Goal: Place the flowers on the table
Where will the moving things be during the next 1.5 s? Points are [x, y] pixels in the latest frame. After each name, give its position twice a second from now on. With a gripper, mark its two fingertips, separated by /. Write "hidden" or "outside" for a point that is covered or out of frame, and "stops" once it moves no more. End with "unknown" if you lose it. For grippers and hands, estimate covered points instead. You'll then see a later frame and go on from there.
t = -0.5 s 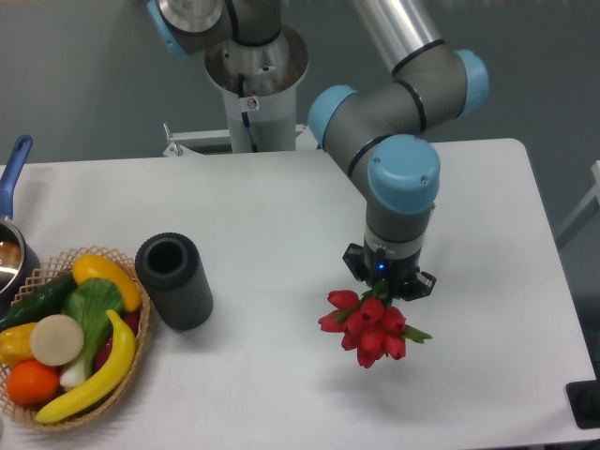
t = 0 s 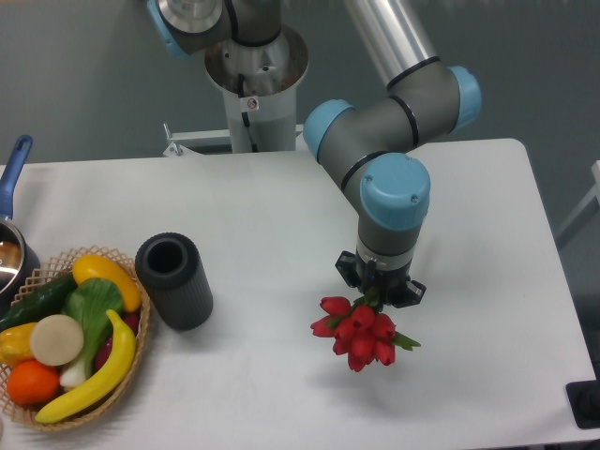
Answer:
red tulip bouquet: [367, 322] [356, 328] [332, 340] [332, 340]
robot gripper: [367, 297]/[382, 303] [349, 299]/[380, 313] [339, 293]/[393, 317] [344, 272]/[397, 294]

